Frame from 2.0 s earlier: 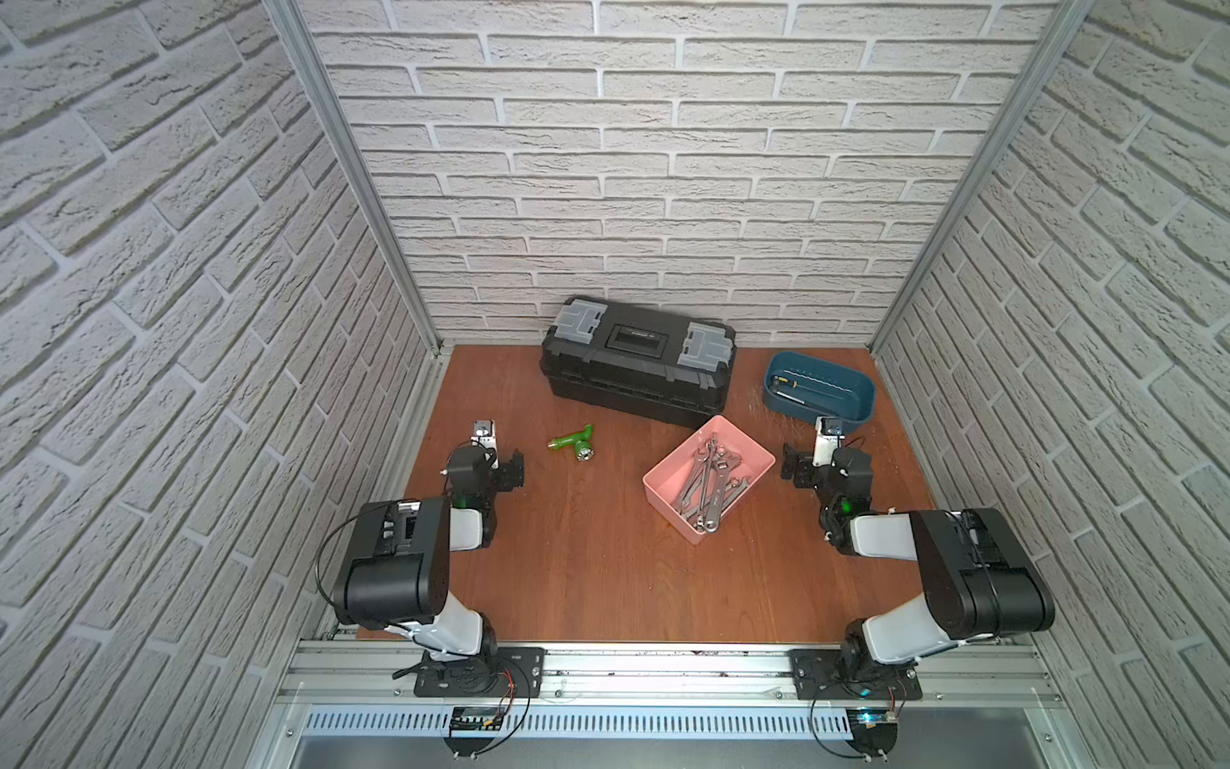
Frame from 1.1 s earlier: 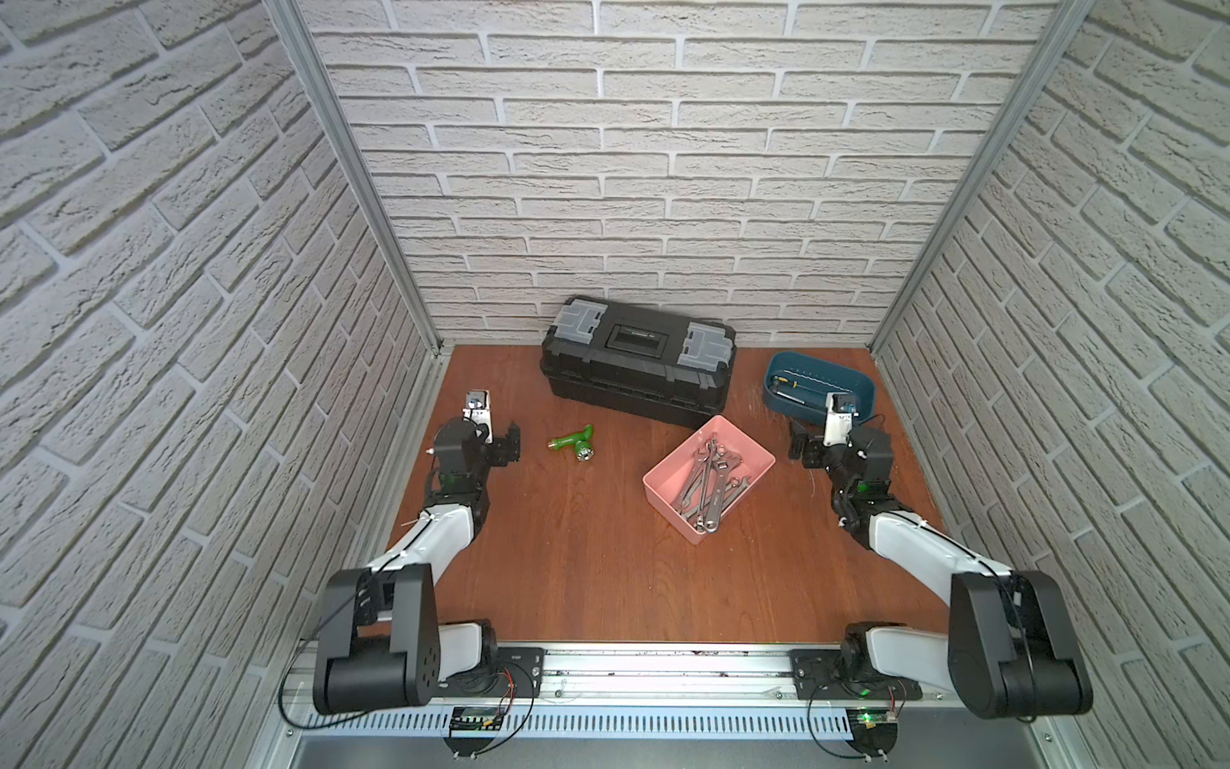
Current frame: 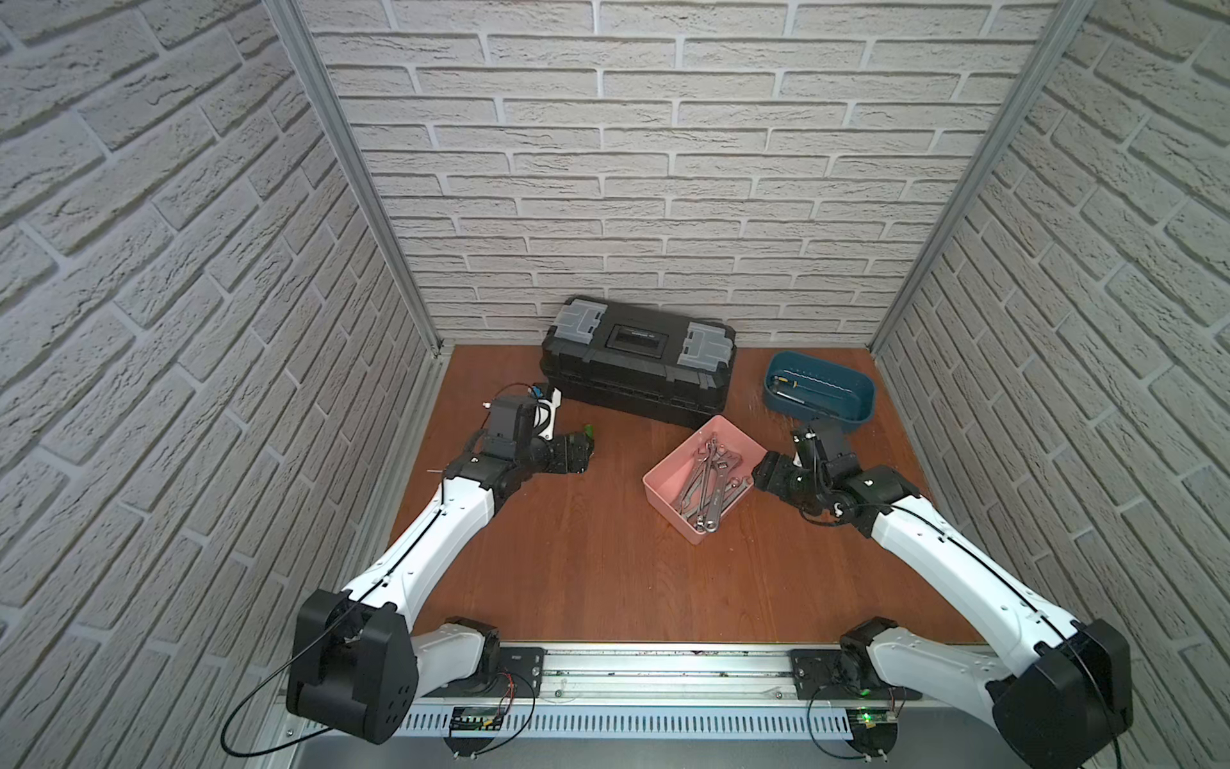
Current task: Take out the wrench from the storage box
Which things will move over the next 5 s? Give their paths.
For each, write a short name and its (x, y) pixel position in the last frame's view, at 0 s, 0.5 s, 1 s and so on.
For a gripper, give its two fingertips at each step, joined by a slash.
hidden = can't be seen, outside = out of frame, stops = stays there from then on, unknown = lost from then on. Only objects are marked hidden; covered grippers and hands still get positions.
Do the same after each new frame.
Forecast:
pink storage box: (707, 479) (705, 479) (698, 486) (680, 509) (657, 522) stops
long combination wrench: (707, 484) (707, 484) (705, 490) (694, 513) (667, 524) (665, 525) (665, 525) (665, 524) (665, 523) (663, 519) (692, 494)
adjustable wrench: (719, 490) (719, 490) (717, 496) (703, 517) (675, 526) stops
large open-end wrench: (703, 484) (703, 484) (696, 490) (678, 513) (653, 526) stops
medium open-end wrench: (690, 483) (690, 483) (684, 492) (667, 521) (642, 537) stops
medium combination wrench: (696, 473) (696, 473) (688, 483) (669, 509) (642, 524) stops
thin combination wrench: (715, 500) (713, 500) (703, 506) (690, 527) (668, 538) stops
short combination wrench: (728, 500) (726, 500) (717, 504) (700, 521) (680, 525) stops
left gripper: (592, 440)/(588, 467) (611, 438)/(607, 465) (613, 438)/(609, 465) (607, 438)/(603, 469) (602, 451)/(596, 480) (601, 456)/(595, 487) (600, 468)/(594, 497) (601, 483)/(594, 509) stops
right gripper: (755, 471)/(761, 486) (742, 481)/(750, 490) (732, 484)/(740, 490) (711, 496)/(721, 500) (682, 503)/(694, 505) (675, 497)/(689, 506) (662, 504)/(678, 513) (648, 528)/(665, 519) (653, 525)/(665, 519) (657, 521)/(665, 515) (688, 500)/(696, 496)

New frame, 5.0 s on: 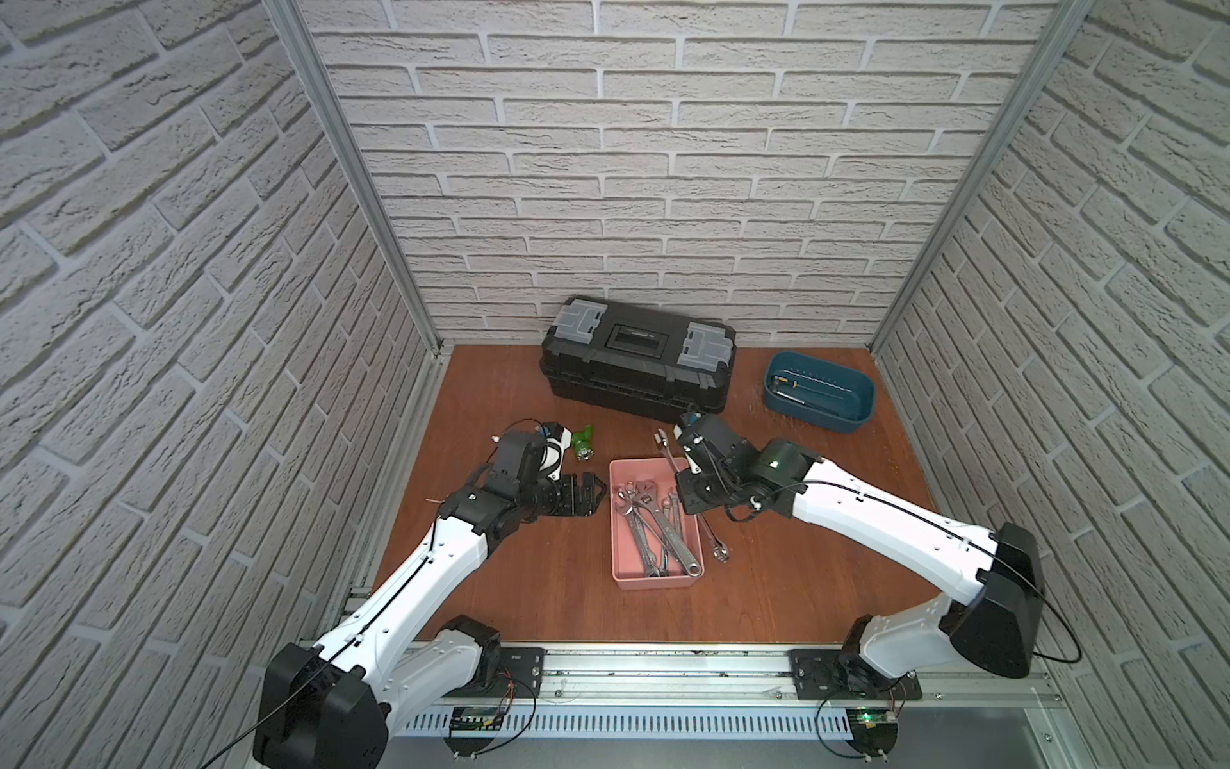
long combination wrench: (692, 494) (734, 519) (719, 517) stops
adjustable wrench: (669, 527) (669, 527) (669, 527) (669, 527) (669, 527) (669, 527) (669, 527) (669, 527) (669, 527) (677, 520) (714, 508)
right gripper: (688, 500)/(696, 496) (730, 517)/(738, 517) (715, 515)/(723, 515) (717, 515)/(725, 515) (716, 509)/(729, 513) (706, 482)/(717, 500) (664, 518)/(682, 513) (658, 526)/(674, 517) (660, 527)/(673, 520) (669, 520)/(681, 514) (708, 512)/(719, 506)

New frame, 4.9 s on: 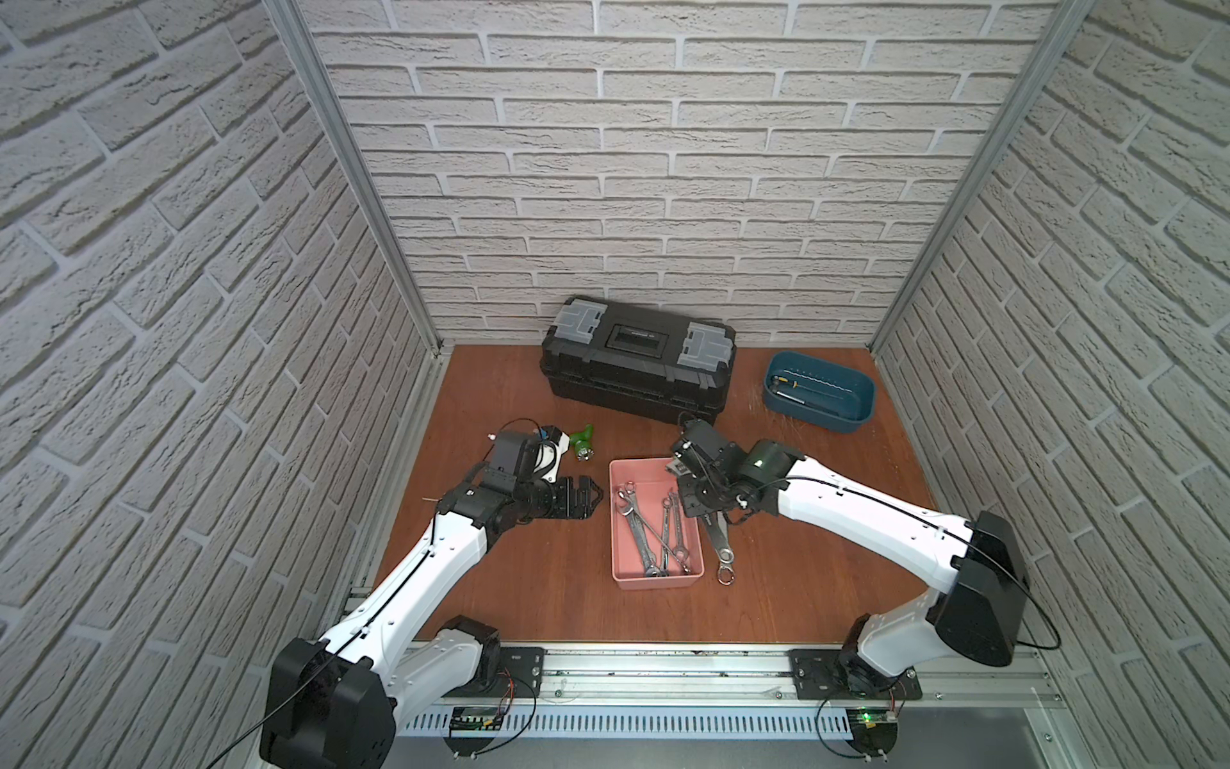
adjustable wrench: (705, 506) (768, 523) stops
right gripper: (700, 509)/(711, 504) (762, 526)/(774, 524) (759, 522)/(771, 520) (756, 523)/(767, 521) (755, 523)/(768, 521) (753, 523)/(771, 521) (732, 518)/(754, 516) (680, 531)/(697, 523) (652, 539)/(667, 530) (654, 536)/(664, 530) (658, 525)/(668, 519)

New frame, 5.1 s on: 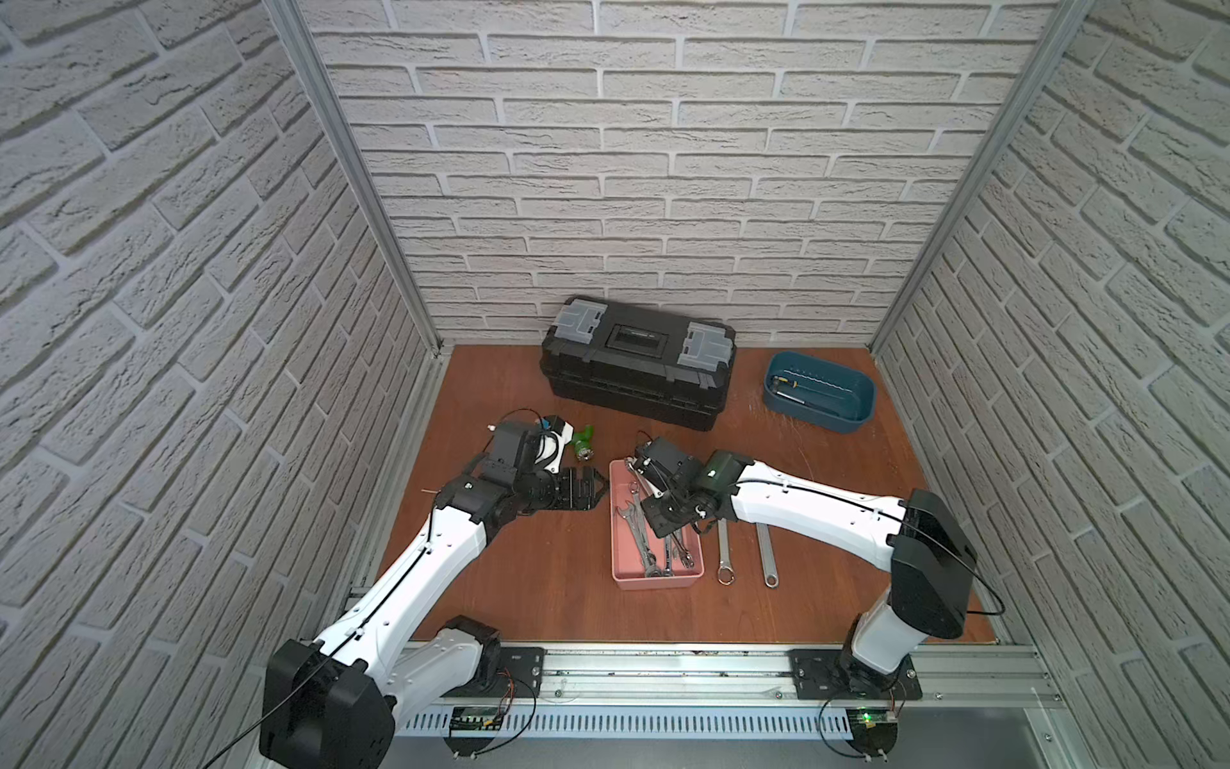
large open-end wrench: (659, 511) (715, 492) (788, 514) (797, 517) stops
left gripper: (607, 479)/(600, 504) (619, 477)/(611, 500) (627, 476)/(618, 500) (630, 475)/(621, 500) (631, 475)/(621, 500) (632, 473)/(622, 498) (636, 471)/(626, 496) (652, 471)/(643, 498) (665, 479)/(661, 510) (663, 513)/(654, 530) (653, 541)/(637, 544)
right gripper: (659, 523)/(669, 517) (717, 506)/(726, 502) (784, 521)/(794, 519) (793, 519)/(803, 517) (789, 519)/(800, 517) (787, 516)/(801, 514) (783, 503)/(799, 506) (767, 472)/(776, 497) (740, 485)/(753, 510) stops

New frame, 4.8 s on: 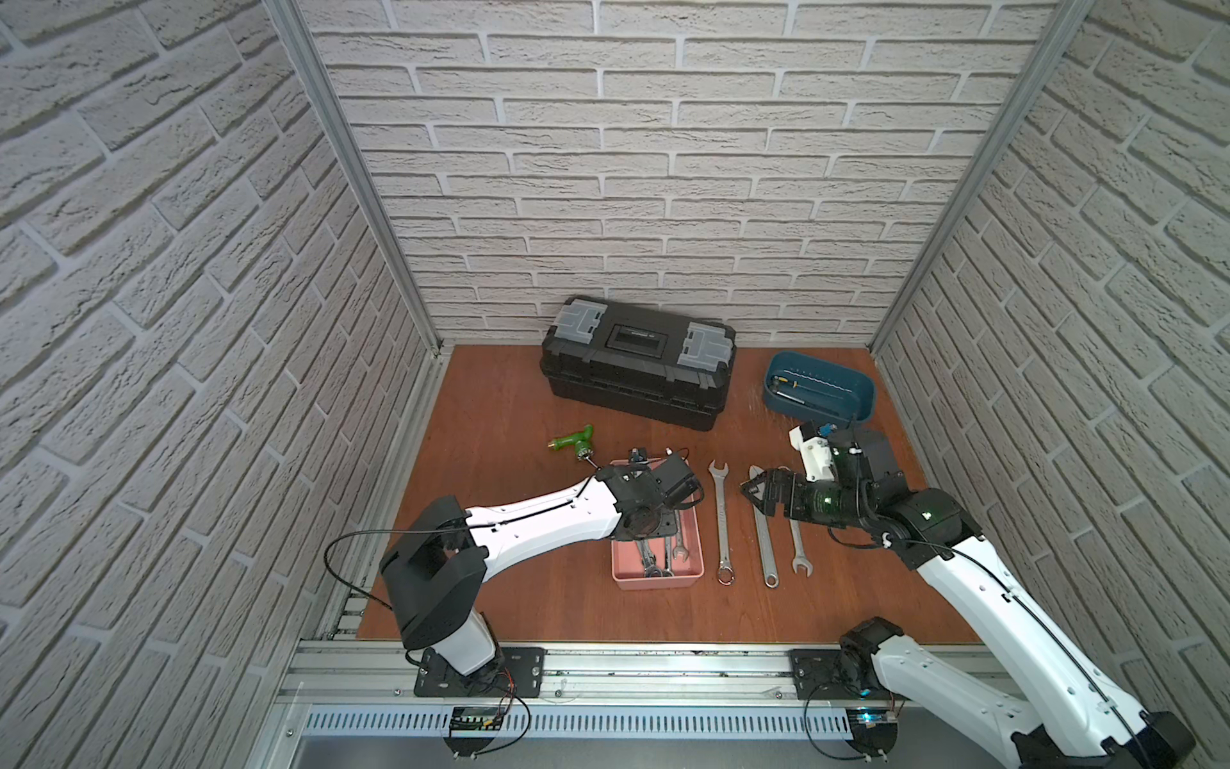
medium open-end wrench: (640, 538) (640, 538) (640, 538) (641, 537) (643, 535) (641, 521) (615, 517) (567, 531) (559, 548) stops
left gripper: (655, 538)/(640, 542) (650, 544)/(634, 547) (644, 548)/(632, 550) (645, 543)/(636, 545) (647, 538)/(639, 540) (645, 523)/(637, 525) (620, 517)/(611, 518) (571, 528)/(563, 528) (565, 541)/(555, 541) stops

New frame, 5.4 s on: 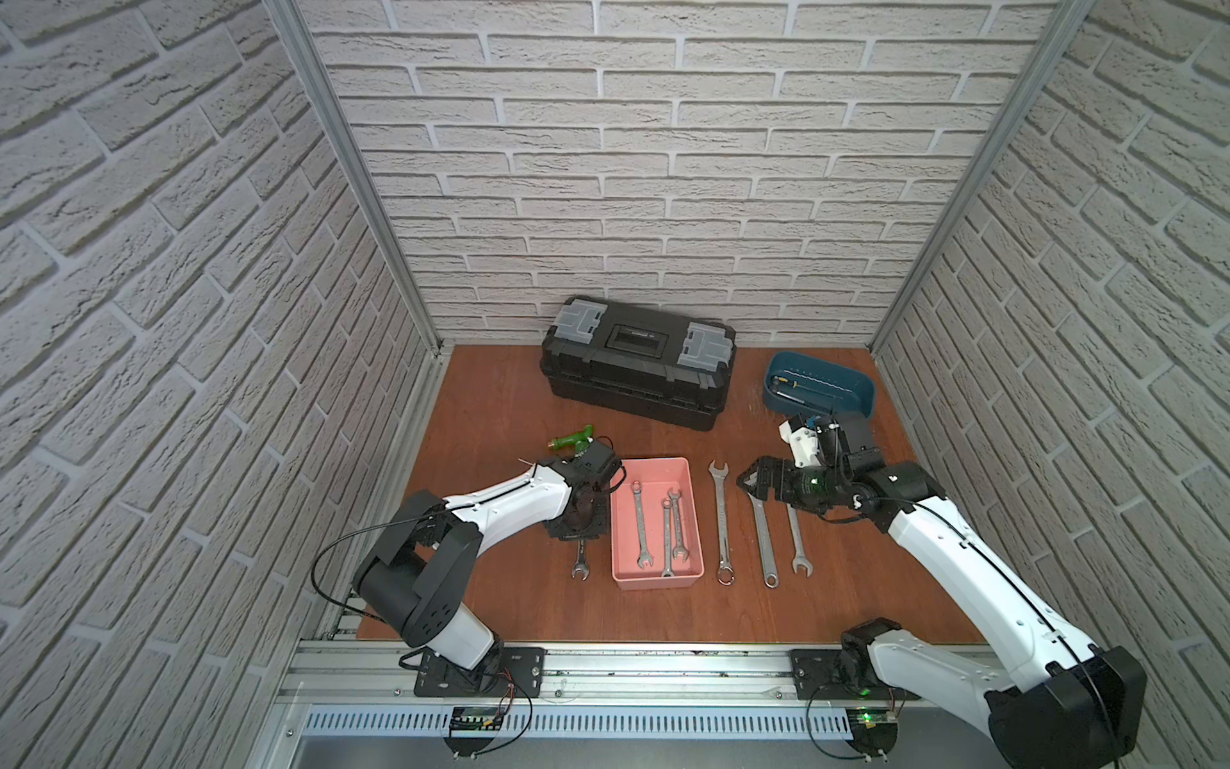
medium combination wrench: (640, 525) (640, 525) (640, 525) (641, 525) (641, 525) (643, 522) (644, 512) (625, 502) (564, 511) (547, 500) (544, 502)
left gripper: (586, 536)/(575, 536) (614, 527)/(596, 527) (651, 525)/(632, 525) (649, 527)/(634, 527) (647, 528)/(637, 528) (647, 525)/(639, 525) (648, 516)/(640, 516) (628, 507)/(621, 505) (564, 520)/(556, 518) (546, 511)/(538, 505) (546, 506)/(538, 502)

